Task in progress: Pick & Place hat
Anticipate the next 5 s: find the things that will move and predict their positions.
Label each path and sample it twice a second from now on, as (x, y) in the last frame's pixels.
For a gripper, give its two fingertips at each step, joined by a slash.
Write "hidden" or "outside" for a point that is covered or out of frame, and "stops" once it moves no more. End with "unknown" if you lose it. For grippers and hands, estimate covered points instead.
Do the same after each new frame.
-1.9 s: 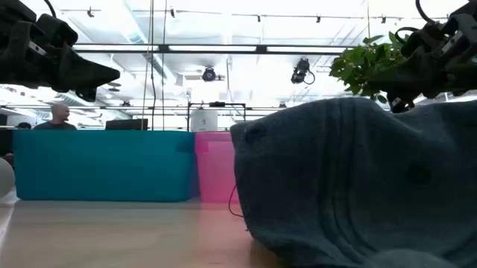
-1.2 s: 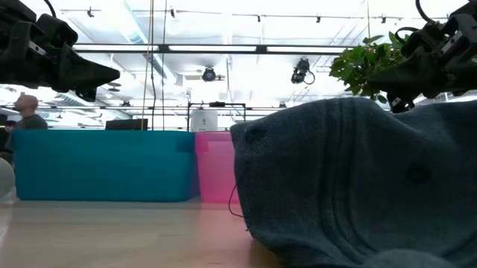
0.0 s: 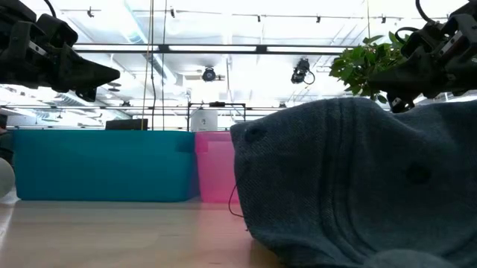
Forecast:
robot's right gripper: (369, 80)/(368, 83) (369, 80)/(368, 83) (369, 84)/(367, 86) (365, 83)/(364, 84) (364, 33)/(362, 37) (377, 15)/(376, 18) outside outside outside outside outside

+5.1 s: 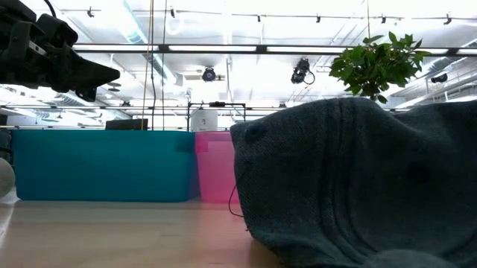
blue denim cap: (367, 183) (367, 183) (367, 183) (367, 183) (364, 182) (361, 181) (338, 134) (370, 34) (306, 47) (287, 82) (284, 119)
pink plastic bin: (286, 167) (286, 167) (286, 167) (286, 167) (282, 167) (277, 167) (277, 167) (277, 167) (277, 167) (279, 167) (282, 167)
robot's right gripper: outside outside outside/(473, 70) outside outside outside (430, 24)/(430, 27) outside outside (299, 47)/(299, 48) (296, 69)/(296, 70)

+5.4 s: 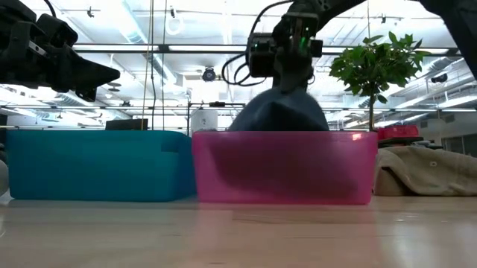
blue denim cap: (281, 147) (281, 166) stops
robot's left gripper: (121, 76)/(120, 75) (121, 76)/(120, 75) (121, 76)/(120, 76) (121, 76)/(120, 75) (121, 76)/(120, 76) (121, 76)/(120, 75) (121, 76)/(120, 75) (121, 76)/(120, 75) (121, 76)/(120, 75) (122, 61)/(121, 60) (122, 61)/(122, 59)
robot's right gripper: (287, 95)/(287, 96) (272, 128)/(271, 135) (273, 123)/(273, 137) (241, 87)/(252, 107) (285, 53)/(294, 71) (317, 15)/(325, 34) (412, 18)/(417, 43) outside outside outside outside

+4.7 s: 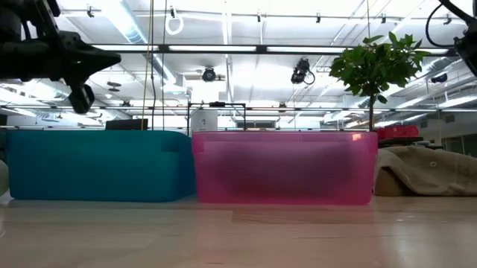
tan cap: hidden hidden hidden (463, 139) (409, 50) (334, 20) (298, 10) (299, 10) (304, 10) (310, 10) (315, 10)
robot's left gripper: (122, 61)/(122, 59) (122, 61)/(122, 59) (120, 58)/(120, 56) (119, 34)/(118, 33) outside outside outside outside outside outside outside
robot's right gripper: outside outside outside outside (412, 5)/(412, 5) outside outside outside outside outside outside

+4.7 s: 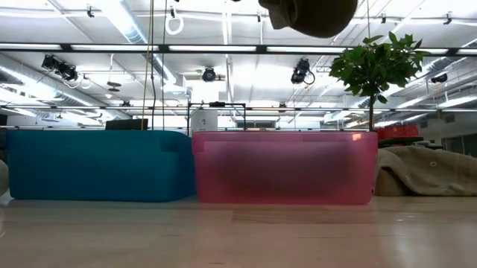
tan cap: (312, 10) (317, 10) (318, 10) (326, 10) (333, 11) (312, 12) (296, 12) (286, 15) (231, 38) (175, 60) (155, 57)
robot's left gripper: outside outside outside outside outside outside outside outside outside (173, 34)/(174, 33) (160, 29)/(161, 28)

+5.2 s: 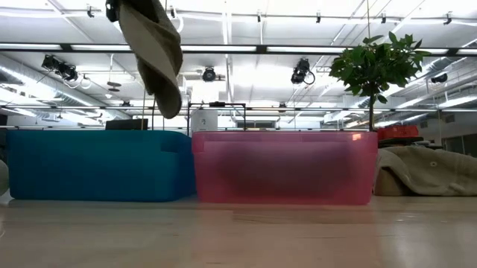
tan cap: (154, 51) (180, 30) (164, 61) (149, 92) (139, 119) (129, 156) (125, 171) stops
robot's left gripper: (156, 24)/(156, 23) outside (154, 28)/(153, 27) (151, 64)/(150, 63) (144, 94)/(143, 93) (154, 121)/(142, 108) (146, 125)/(138, 96) (173, 76)/(176, 50) (154, 28)/outside (150, 20)/outside (150, 18)/outside
robot's right gripper: outside outside outside outside outside outside outside (324, 16)/(325, 25) (379, 65)/(369, 74) (400, 131)/(386, 136) (409, 162)/(400, 161)

